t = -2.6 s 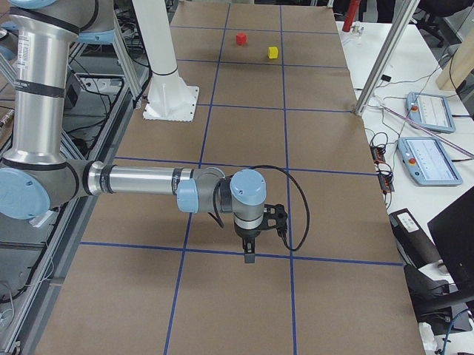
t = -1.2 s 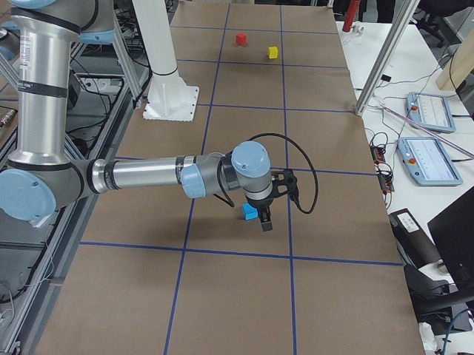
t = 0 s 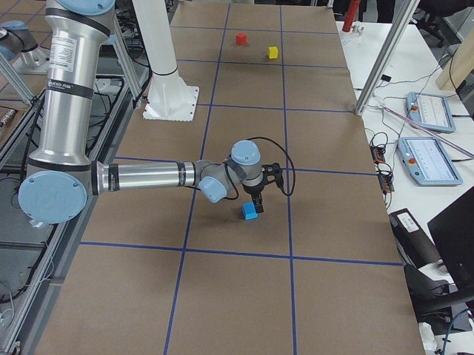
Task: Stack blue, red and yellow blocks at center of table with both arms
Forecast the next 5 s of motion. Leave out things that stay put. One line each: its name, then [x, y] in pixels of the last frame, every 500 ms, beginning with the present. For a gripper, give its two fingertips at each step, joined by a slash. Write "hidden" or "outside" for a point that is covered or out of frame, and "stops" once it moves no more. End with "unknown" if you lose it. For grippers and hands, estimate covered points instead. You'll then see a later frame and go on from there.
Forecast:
blue block: [250, 212] [250, 212] [254, 204] [259, 196] [266, 181] [279, 139] [269, 99] [265, 104] stops
robot's left gripper: outside outside outside outside outside outside outside outside outside outside [280, 8]/[276, 11]
robot's right gripper: [254, 197]/[259, 216] [250, 202]/[255, 221] [248, 205]/[252, 220] [253, 197]/[256, 207] [277, 157]/[279, 167] [276, 110]/[276, 117] [268, 97]/[268, 103] [264, 103]/[264, 109] [265, 97]/[265, 107] [289, 86]/[289, 99] [310, 116]/[314, 132]

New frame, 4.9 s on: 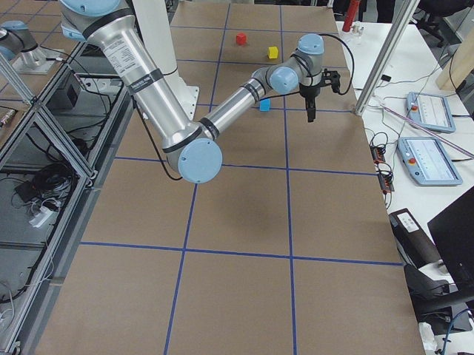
red block: [241, 39] [241, 39] [241, 39] [241, 39] [241, 39] [241, 39] [241, 39] [241, 38] [253, 39] [265, 50] [268, 66]
robot's left gripper: [283, 2]/[278, 6] [273, 21]/[270, 26] [258, 29]/[251, 34] [248, 36]/[241, 41] [244, 35]/[237, 40] [244, 39]/[237, 44] [243, 44]/[237, 48] [241, 45]/[237, 48] [253, 44]/[249, 47] [268, 52]/[266, 56] [269, 76]/[268, 81]
robot's right gripper: [308, 105]/[310, 121] [308, 146]/[316, 165] [300, 167]/[310, 188] [299, 168]/[310, 189] [299, 168]/[310, 189] [299, 169]/[310, 190] [300, 169]/[310, 190] [300, 170]/[310, 191] [296, 183]/[305, 204] [291, 199]/[300, 222] [291, 205]/[299, 229]

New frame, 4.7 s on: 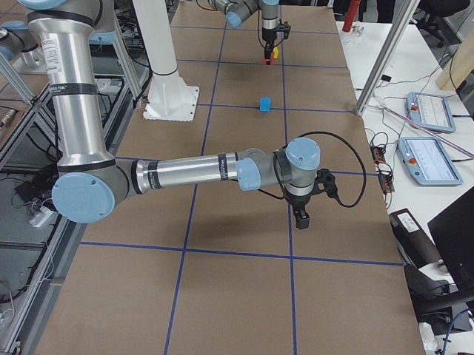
red block: [268, 58] [268, 73] [269, 86] [267, 91] [266, 95] stops
robot's left gripper: [269, 63]/[267, 68] [269, 83]/[268, 89] [269, 90]/[268, 96] [267, 96]/[266, 102] [267, 97]/[266, 103] [266, 97]/[264, 104] [266, 98]/[264, 104] [266, 97]/[264, 104] [267, 93]/[264, 103] [276, 67]/[271, 75] [277, 46]/[270, 53]

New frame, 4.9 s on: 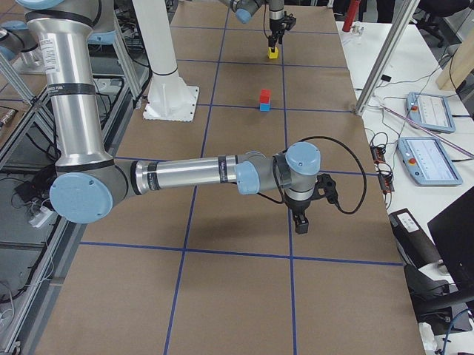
yellow block: [273, 53] [273, 53] [273, 53] [273, 53] [273, 52] [273, 52] [273, 52] [272, 64] [270, 75] [269, 80] [268, 84]
robot's left gripper: [279, 48]/[272, 55] [271, 42]/[266, 49] [274, 43]/[274, 50] [274, 50]/[275, 58] [273, 52]/[273, 60] [272, 54]/[272, 59] [275, 54]/[275, 59] [274, 63]/[273, 69] [267, 81]/[266, 87] [266, 86]/[265, 92] [266, 86]/[265, 93]

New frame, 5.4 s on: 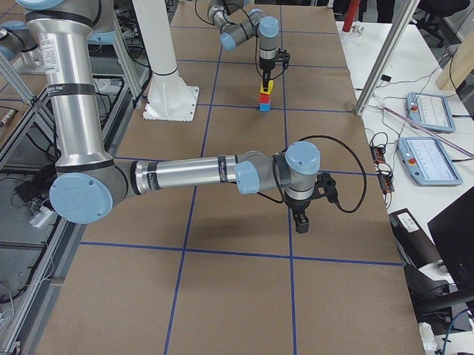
robot's left gripper: [265, 87]/[264, 93] [265, 88]/[263, 94] [265, 87]/[263, 94] [273, 69]/[270, 80] [287, 20]/[281, 28] outside/[277, 8] outside/[266, 6] outside/[262, 1] stops
robot's right gripper: [291, 206]/[299, 229] [291, 206]/[299, 230] [291, 206]/[299, 230] [291, 206]/[298, 230] [282, 218]/[288, 242] [269, 239]/[274, 265] [267, 241]/[271, 268] [269, 240]/[273, 267] [268, 241]/[272, 267] [263, 244]/[267, 271] [261, 241]/[265, 268]

